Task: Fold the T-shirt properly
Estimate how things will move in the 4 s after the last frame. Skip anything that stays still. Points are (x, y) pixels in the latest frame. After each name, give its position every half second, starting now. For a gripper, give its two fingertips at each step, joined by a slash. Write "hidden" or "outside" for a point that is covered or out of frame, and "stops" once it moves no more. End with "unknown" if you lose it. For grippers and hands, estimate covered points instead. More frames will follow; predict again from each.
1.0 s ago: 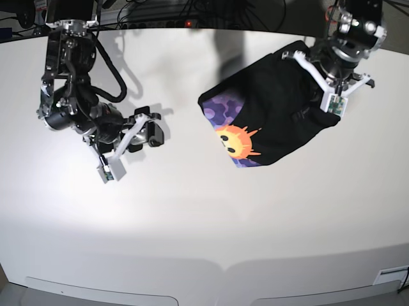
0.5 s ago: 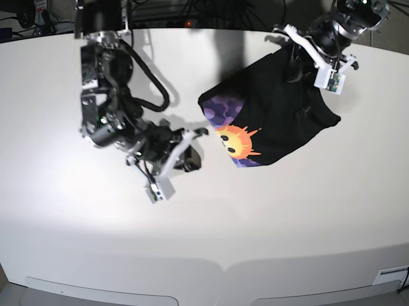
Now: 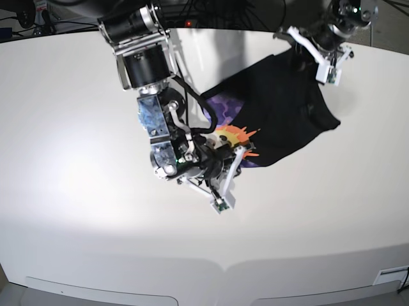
black T-shirt with sun print: (271, 106) (271, 129) (269, 125) (267, 120) stops
robot's left gripper: (288, 66)/(288, 66) (302, 114)/(301, 114) (296, 153)/(296, 153) (315, 172)/(315, 172) (359, 88)/(359, 88) (360, 9)/(360, 9) outside outside (300, 4)/(300, 4)
robot's right gripper: (251, 185)/(250, 186) (228, 153)/(227, 153) (236, 96)/(235, 97) (231, 108)/(231, 109) (172, 71)/(172, 72) outside outside (134, 1)/(133, 1) (135, 12)/(134, 12)

